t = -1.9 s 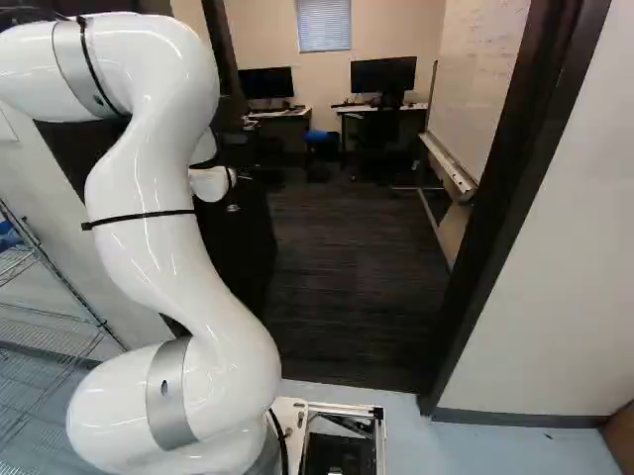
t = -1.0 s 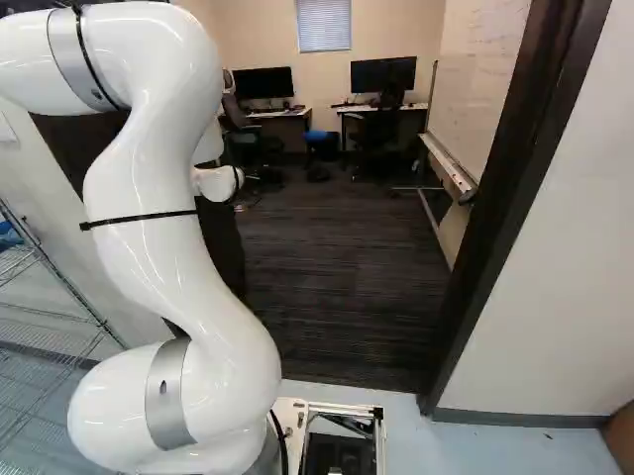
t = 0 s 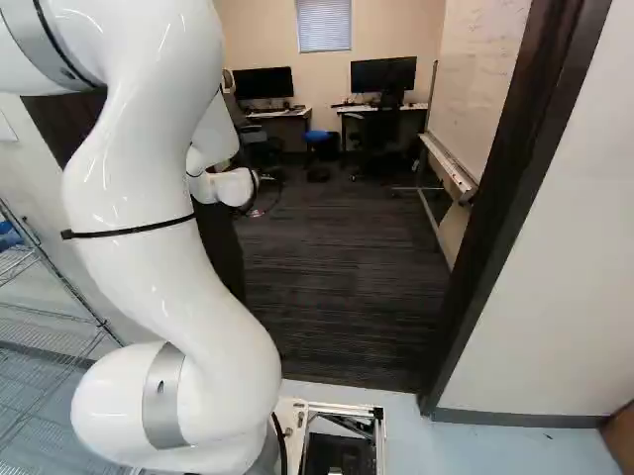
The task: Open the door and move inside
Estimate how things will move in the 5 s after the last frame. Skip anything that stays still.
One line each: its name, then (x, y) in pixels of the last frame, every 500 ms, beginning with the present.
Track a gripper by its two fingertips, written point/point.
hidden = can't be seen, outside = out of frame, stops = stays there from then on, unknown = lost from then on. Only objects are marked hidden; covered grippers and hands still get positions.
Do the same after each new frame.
black two-finger gripper: (276, 163)/(239, 162) (289, 165)/(251, 164) (302, 167)/(262, 165) (315, 169)/(274, 167) (324, 171)/(281, 169) (324, 177)/(279, 175) (321, 188)/(275, 186) (319, 202)/(270, 200) (316, 215)/(265, 213) (316, 221)/(263, 219) (316, 222)/(263, 220)

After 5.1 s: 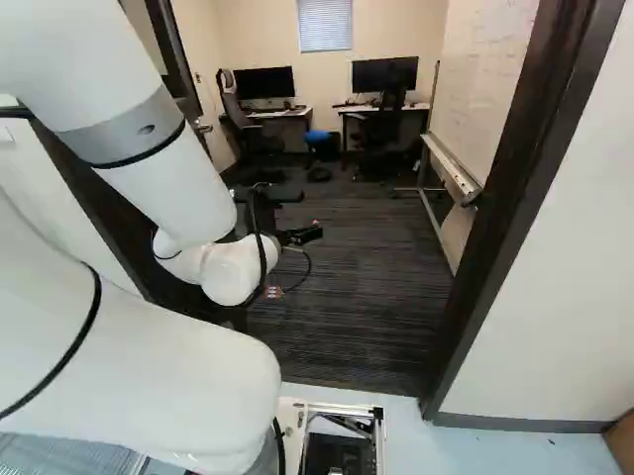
dark wooden door: (138, 148) (133, 154) (127, 160) (118, 171) (108, 183) (100, 197) (92, 210) (86, 223) (80, 234) (73, 247) (63, 266)

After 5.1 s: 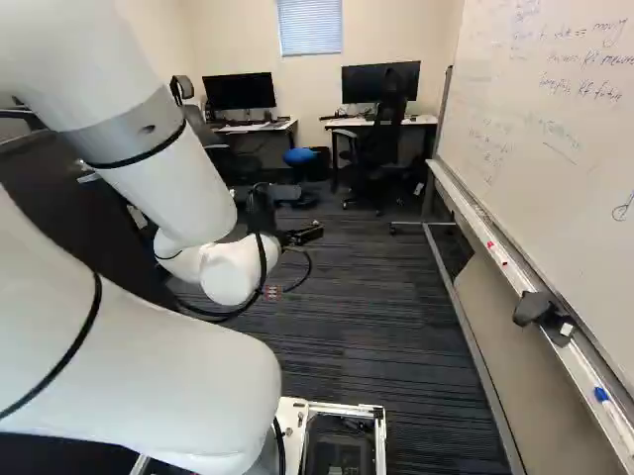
dark wooden door: (61, 269) (50, 290) (44, 302) hidden hidden hidden hidden hidden hidden hidden hidden

